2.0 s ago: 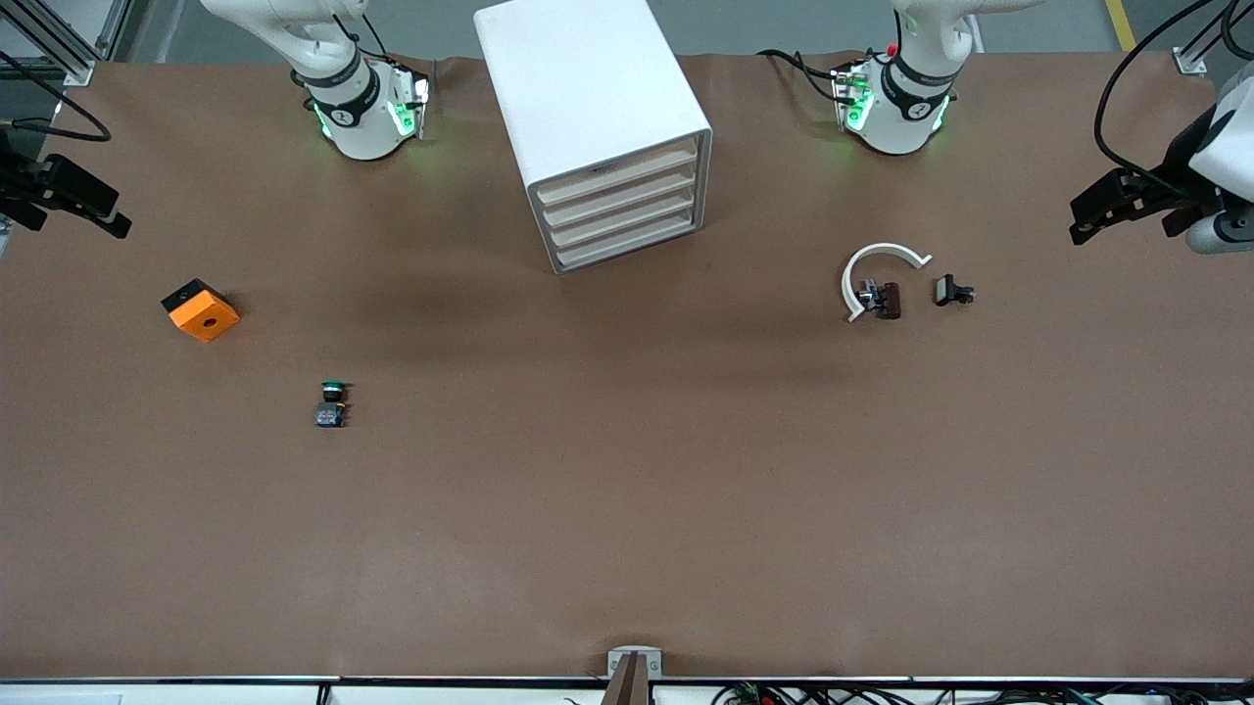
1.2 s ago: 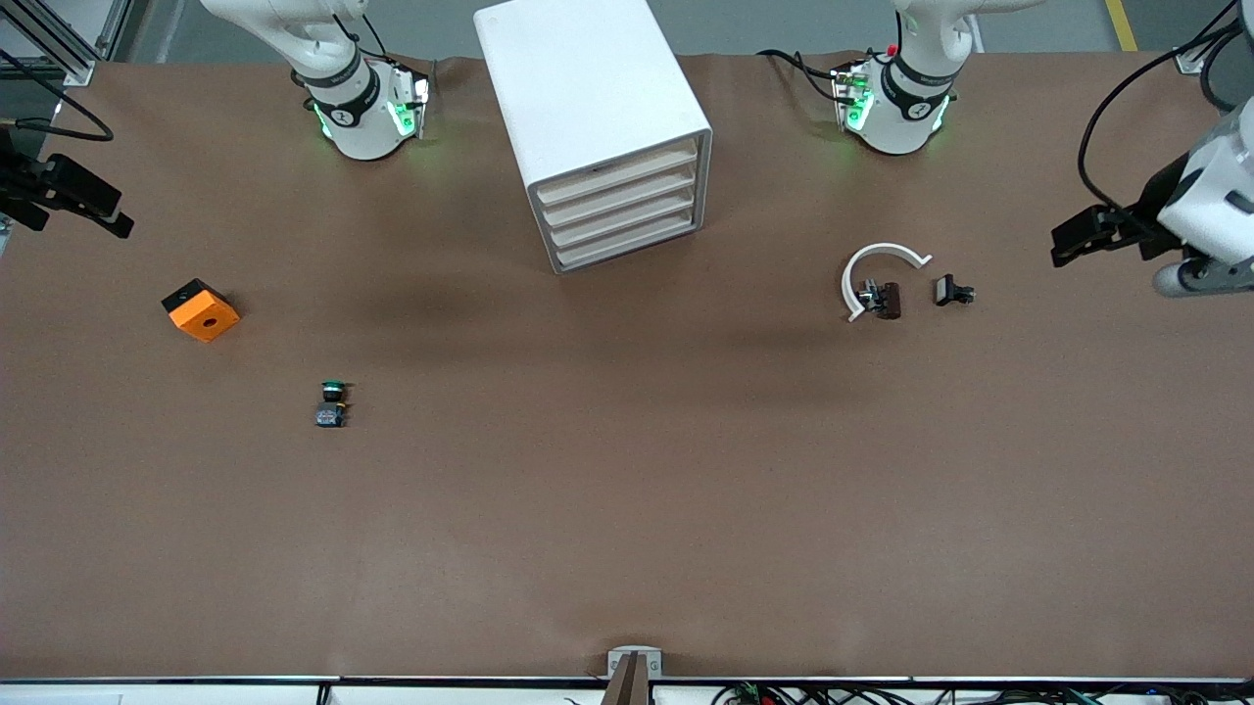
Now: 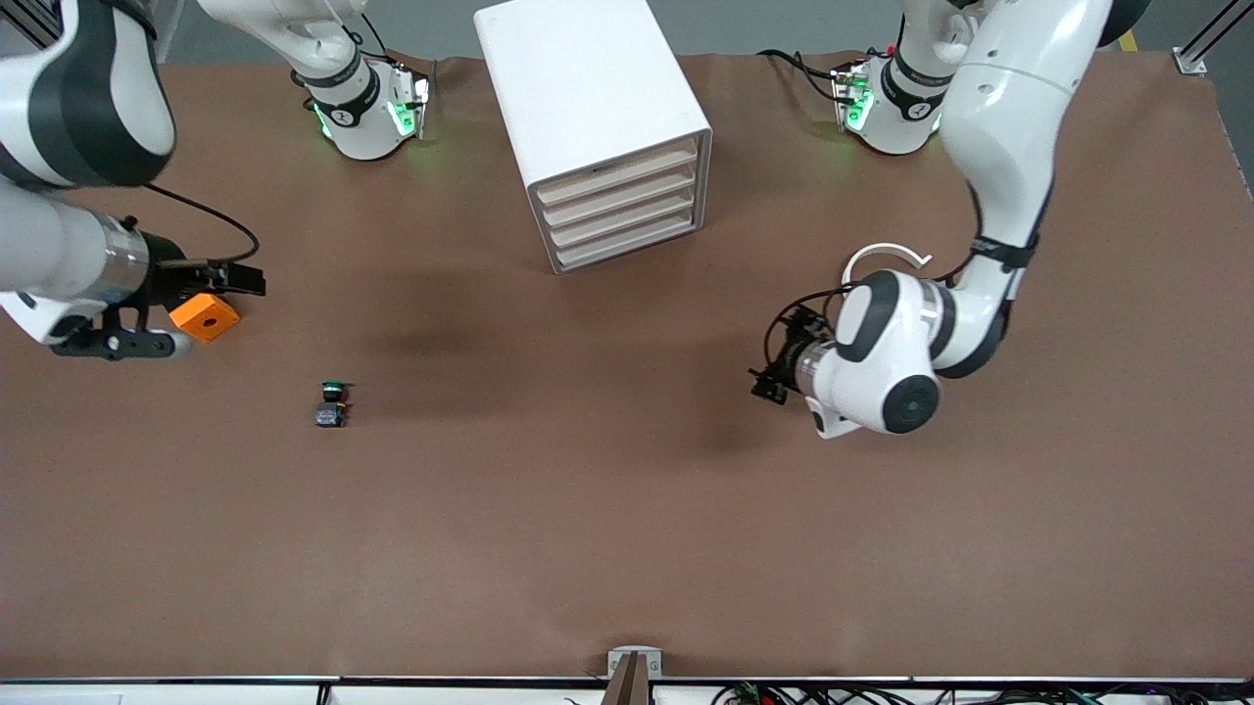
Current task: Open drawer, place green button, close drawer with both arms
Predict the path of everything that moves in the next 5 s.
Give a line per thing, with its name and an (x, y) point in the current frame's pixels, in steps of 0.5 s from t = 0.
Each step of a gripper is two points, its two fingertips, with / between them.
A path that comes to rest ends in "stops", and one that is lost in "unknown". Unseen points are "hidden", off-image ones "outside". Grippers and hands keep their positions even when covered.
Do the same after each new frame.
green button: (331, 403) (331, 403) (331, 403) (331, 403) (331, 403) (331, 403) (331, 403) (327, 395) (349, 356) (440, 301) (551, 269)
white drawer: (607, 196) (607, 196) (607, 196) (607, 196) (607, 196) (609, 199) (614, 211) (625, 234) (633, 251) stops
robot's left gripper: (755, 370)/(780, 322) (689, 333)/(694, 284) (646, 294)/(646, 249) (634, 253)/(633, 220) (625, 229)/(622, 209) (622, 220)/(621, 215) (629, 246)/(628, 240) (642, 279)/(640, 274) (649, 307)/(645, 288) (677, 348)/(670, 301) (750, 396)/(750, 336)
robot's right gripper: (192, 286)/(259, 287) (237, 343)/(298, 344) (268, 373)/(323, 375) (281, 395)/(333, 398) (300, 409)/(350, 410) (307, 410)/(349, 411) (320, 411)/(341, 411) (318, 406)/(339, 406) (324, 360)/(349, 365) (431, 289)/(453, 302) (561, 251)/(577, 270)

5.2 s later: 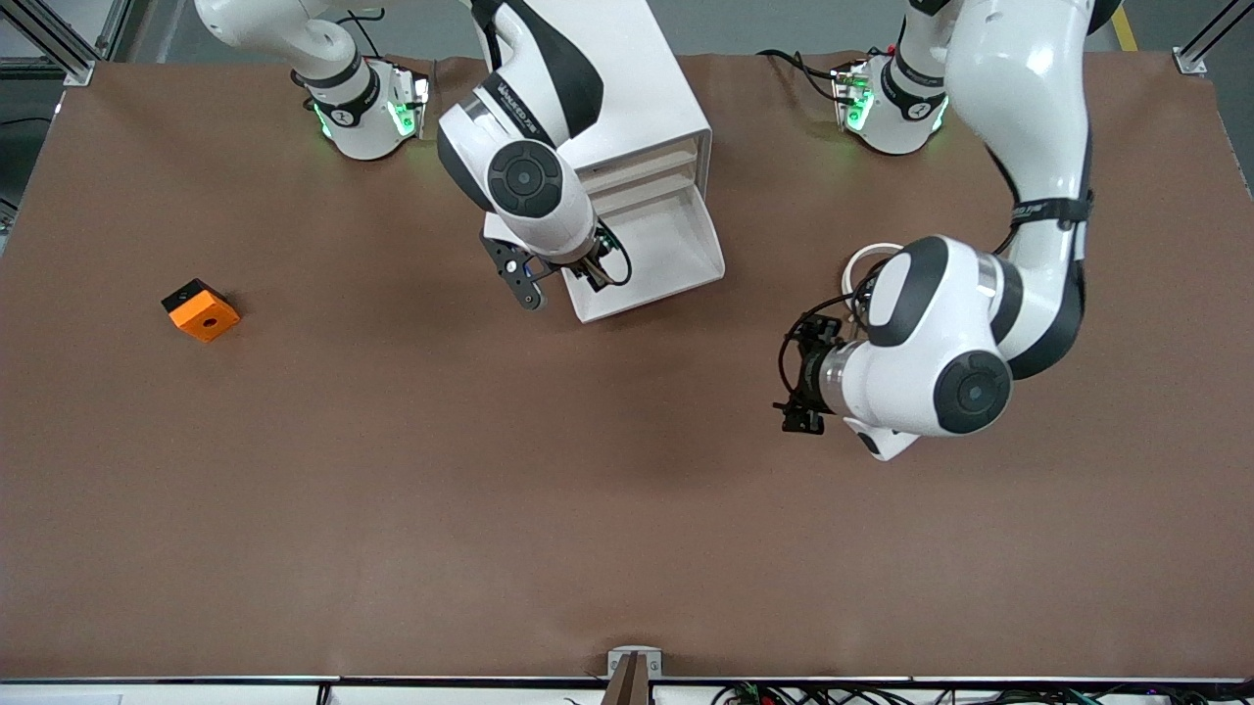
green button: (594, 257) (614, 266) (619, 260) hidden hidden (621, 251) (621, 251) hidden hidden hidden hidden
white drawer: (633, 251) (633, 251) (633, 251) (633, 251) (633, 251) (633, 251) (630, 244) (609, 201) stops
robot's left gripper: (779, 403)/(791, 340) (820, 400)/(867, 354) (828, 399)/(884, 370) (786, 389)/(842, 373) (730, 371)/(785, 364) (683, 351)/(735, 350) (642, 313)/(691, 306) (622, 254)/(670, 247) (614, 239)/(661, 231) (641, 307)/(689, 290) (777, 410)/(824, 381)
robot's right gripper: (580, 250)/(594, 271) (600, 252)/(610, 274) (607, 246)/(617, 267) (611, 240)/(622, 264) (607, 227)/(630, 273) (581, 214)/(613, 263) (445, 216)/(496, 256) (261, 238)/(327, 251) (165, 248)/(236, 249) (102, 245)/(174, 246) (52, 231)/(132, 233)

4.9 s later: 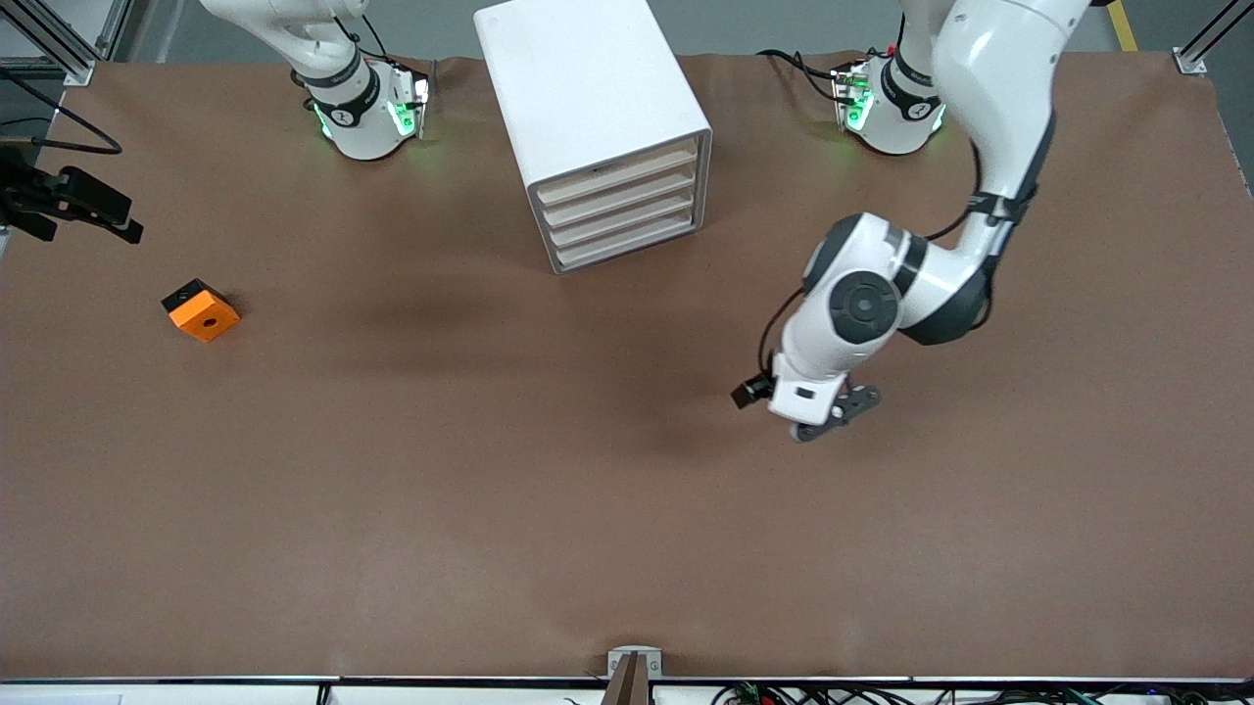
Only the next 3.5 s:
robot's left gripper: (749, 399)/(797, 373) (894, 419)/(945, 386) (960, 359)/(1022, 325) (1020, 274)/(1102, 254) (1065, 251)/(1150, 239) (1051, 227)/(1134, 221) (1047, 221)/(1131, 219) (1057, 219)/(1143, 217)

